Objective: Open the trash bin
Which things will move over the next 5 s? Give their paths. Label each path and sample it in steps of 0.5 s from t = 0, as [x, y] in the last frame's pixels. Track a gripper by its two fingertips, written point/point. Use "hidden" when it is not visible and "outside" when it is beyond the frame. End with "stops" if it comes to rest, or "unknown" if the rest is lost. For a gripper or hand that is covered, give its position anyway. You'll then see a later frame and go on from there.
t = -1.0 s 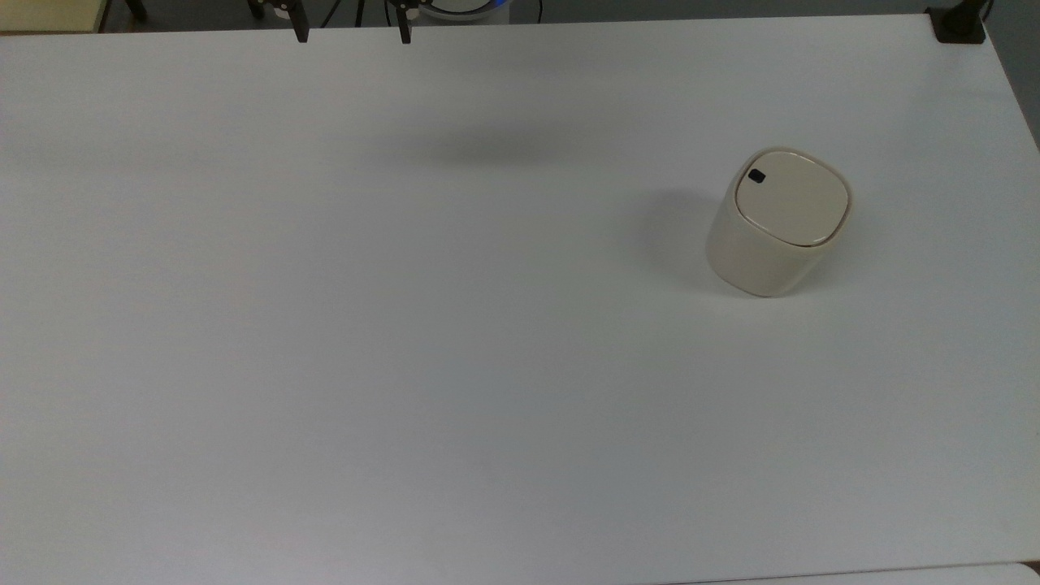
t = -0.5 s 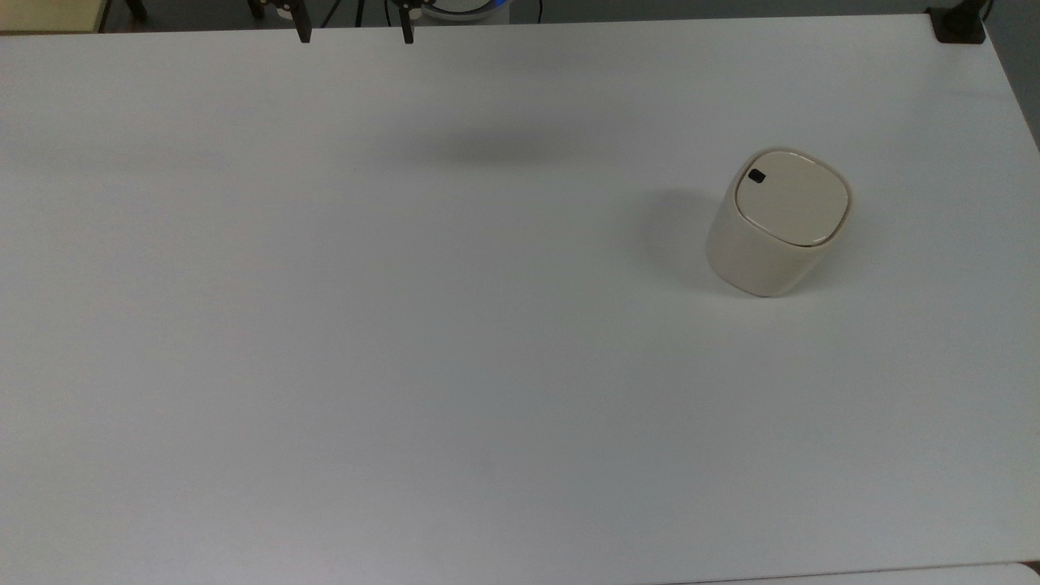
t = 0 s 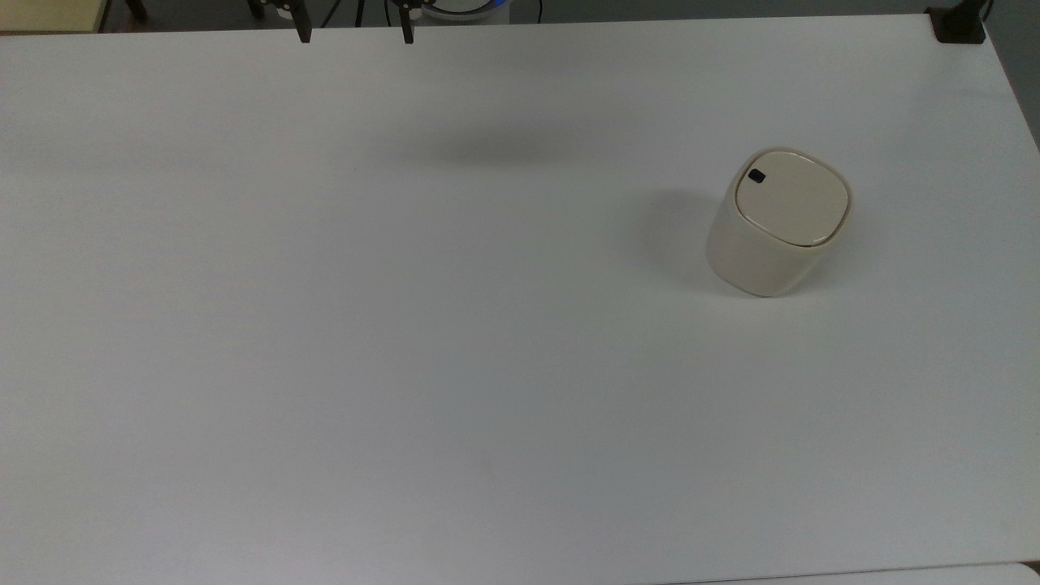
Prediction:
gripper: [315, 43]/[406, 44] [315, 43]/[406, 44] [317, 48]/[409, 43] [363, 57]/[453, 43] [507, 45]/[586, 40] [638, 71]/[661, 71] [708, 131]/[709, 132] [752, 151]/[752, 151] [760, 180]/[760, 180] [767, 185]/[768, 186] [753, 157]/[754, 157]

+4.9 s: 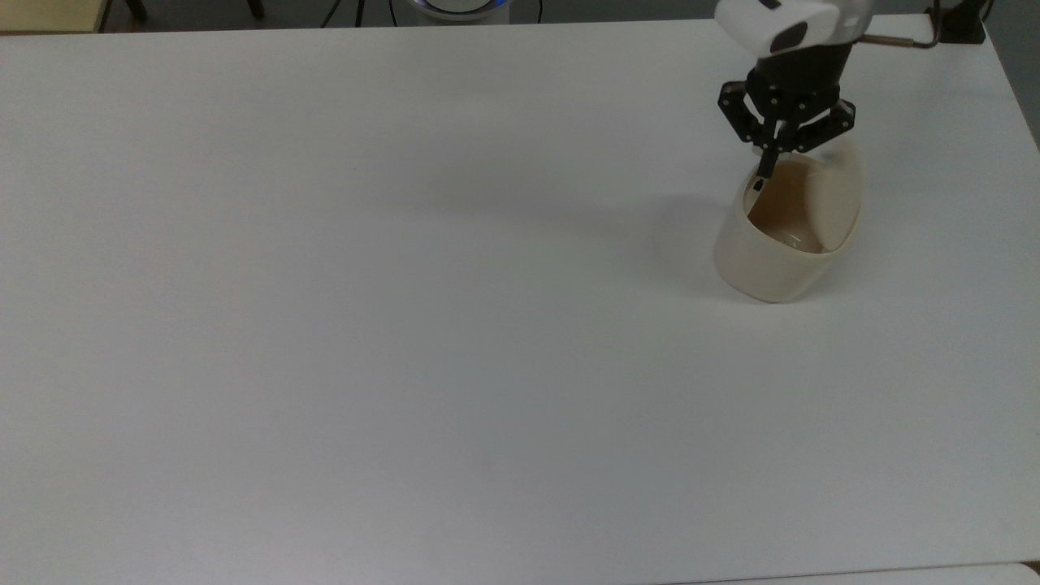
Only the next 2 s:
gripper: [768, 173]/[768, 174] [693, 101]/[694, 101] [523, 55]/[530, 56] [377, 45]/[433, 54] [329, 37]/[420, 42]

